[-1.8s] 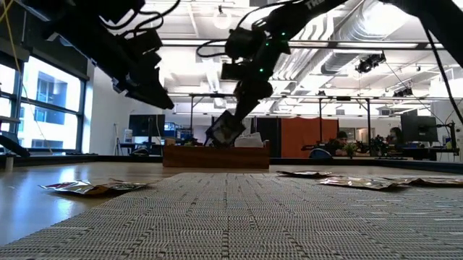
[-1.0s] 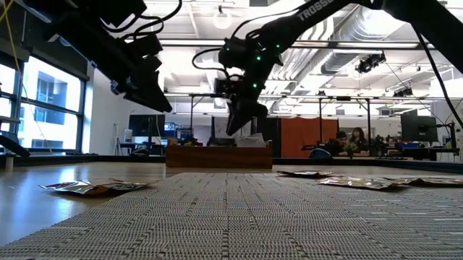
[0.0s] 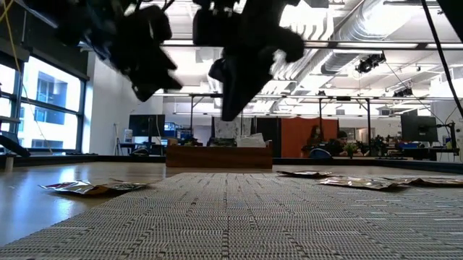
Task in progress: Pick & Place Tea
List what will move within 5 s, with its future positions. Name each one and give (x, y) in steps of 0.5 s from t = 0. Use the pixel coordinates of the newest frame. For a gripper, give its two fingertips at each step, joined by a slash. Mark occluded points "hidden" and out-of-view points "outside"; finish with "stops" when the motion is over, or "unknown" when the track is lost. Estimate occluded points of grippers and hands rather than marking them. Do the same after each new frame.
black tea packet: hidden hidden hidden hidden hidden (18, 225) (45, 215) (48, 207) (60, 205) (137, 191) (181, 185)
robot's left gripper: (179, 88)/(174, 70) (110, 11)/outside (37, 123)/outside (14, 189)/outside (36, 236)/outside (24, 252)/(20, 253) (91, 182)/(89, 182) (103, 171)/(93, 174) outside (102, 192)/(102, 192) (168, 176)/(168, 176)
robot's right gripper: (231, 119)/(226, 120) (256, 160)/(249, 158) (168, 94)/(163, 95) (168, 122)/(167, 123) (181, 146)/(180, 145) (181, 146)/(179, 144) (178, 140)/(176, 139) (146, 63)/(143, 70) (154, 116)/(154, 119) (166, 134)/(166, 137) (187, 114)/(189, 118)

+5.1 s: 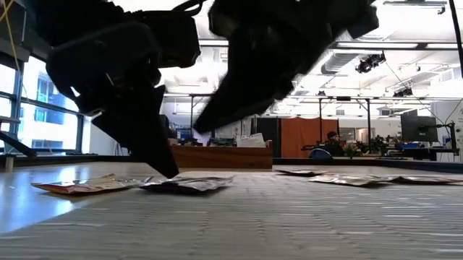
black tea packet: (187, 184) (181, 184) (175, 183) (172, 182) (177, 179) (201, 136) (217, 119) (219, 136) (220, 144) stops
orange tea packet: (90, 185) (85, 185) (80, 185) (77, 185) stops
robot's left gripper: (171, 172)/(171, 172) (157, 166)/(157, 166) (144, 157)/(144, 157) (156, 175)/(156, 175) (159, 177)/(159, 177) (141, 109)/(141, 109) (141, 111)/(141, 111) (143, 111)/(143, 111) (142, 111)/(142, 111) (114, 100)/(114, 100) (93, 80)/(93, 80)
robot's right gripper: (196, 125)/(198, 128) (197, 158)/(203, 163) (194, 169)/(200, 172) (186, 175)/(191, 178) (187, 174)/(188, 174) (212, 120)/(212, 120) (230, 110)/(230, 110) (226, 134)/(226, 134) (216, 135)/(216, 130) (245, 116)/(243, 108) (313, 105)/(308, 101)

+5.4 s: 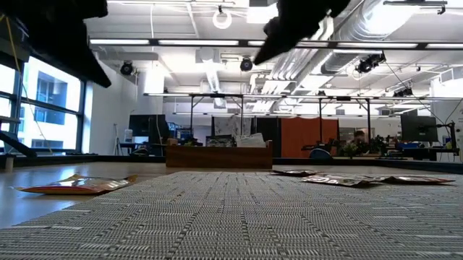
orange tea packet: (77, 185) (77, 185) (80, 184) (89, 181) (119, 173) (180, 156) (182, 167) (182, 168) (182, 168) (178, 168) (175, 169)
robot's left gripper: (108, 85)/(108, 85) (111, 121)/(101, 115) (92, 180)/(77, 177) (83, 194)/(73, 196) (123, 156)/(123, 156) (171, 139)/(171, 140) (181, 129)/(181, 130) (177, 144)/(177, 144) (170, 162)/(172, 162) (156, 169)/(156, 168) (185, 142)/(188, 142)
robot's right gripper: (261, 60)/(257, 65) (278, 70)/(269, 76) (258, 86)/(254, 90) (258, 89)/(255, 93) (255, 89)/(254, 94) (252, 93)/(253, 97) (253, 95)/(255, 99) (245, 111)/(248, 114) (237, 122)/(242, 126) (239, 125)/(244, 129) (239, 126)/(245, 130)

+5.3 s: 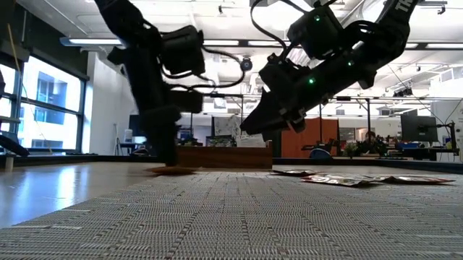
orange tea packet: (173, 170) (180, 151) (186, 133) (190, 129) (191, 136) (192, 142) (191, 145) (188, 145) stops
robot's left gripper: (170, 171)/(171, 173) (172, 175)/(172, 176) (178, 142)/(179, 142) (188, 109)/(189, 109) (198, 120)/(198, 120) (192, 130)/(192, 130) (187, 122)/(192, 126) (183, 100)/(189, 104) (159, 67)/(164, 69) (144, 56)/(148, 57) (134, 58)/(139, 61)
robot's right gripper: (241, 128)/(246, 132) (241, 130)/(247, 133) (242, 130)/(247, 134) (243, 131)/(248, 135) (244, 133)/(249, 137) (244, 133)/(249, 136) (244, 133)/(249, 136) (244, 134)/(249, 137) (228, 104)/(232, 107) (268, 161)/(259, 152) (294, 177)/(281, 171)

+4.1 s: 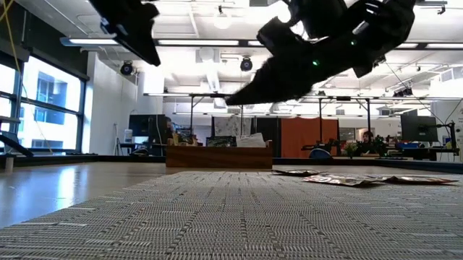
robot's left gripper: (155, 63)/(160, 65) (140, 57)/(145, 59) (134, 59)/(139, 61) (133, 59)/(138, 61) (133, 59)/(138, 62) (133, 60)/(138, 62) (132, 60)/(138, 62) (132, 61)/(137, 63) (132, 61)/(137, 63) (130, 64)/(135, 65) (135, 63)/(141, 63)
robot's right gripper: (226, 102)/(227, 102) (274, 164)/(265, 156) (298, 183)/(284, 178) (297, 193)/(293, 192) (275, 155)/(275, 155) (310, 162)/(296, 157) (307, 178)/(289, 173) (311, 186)/(306, 185) (272, 147)/(272, 147) (288, 153)/(282, 153) (300, 183)/(278, 178)

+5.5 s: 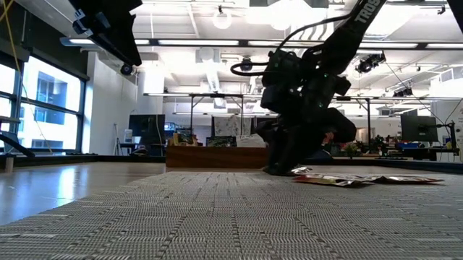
orange tea packet: (287, 170) (269, 140) (210, 99) (186, 135) (185, 136) (184, 138) (184, 146) stops
robot's right gripper: (298, 195)/(286, 193) (234, 123)/(234, 124) (202, 87)/(202, 87) (188, 125)/(188, 126) (187, 125)/(188, 125) (186, 123)/(194, 128) (169, 95)/(176, 101) (195, 61)/(198, 61) (335, 82)/(324, 85) (365, 166)/(343, 161) (390, 207)/(365, 198)

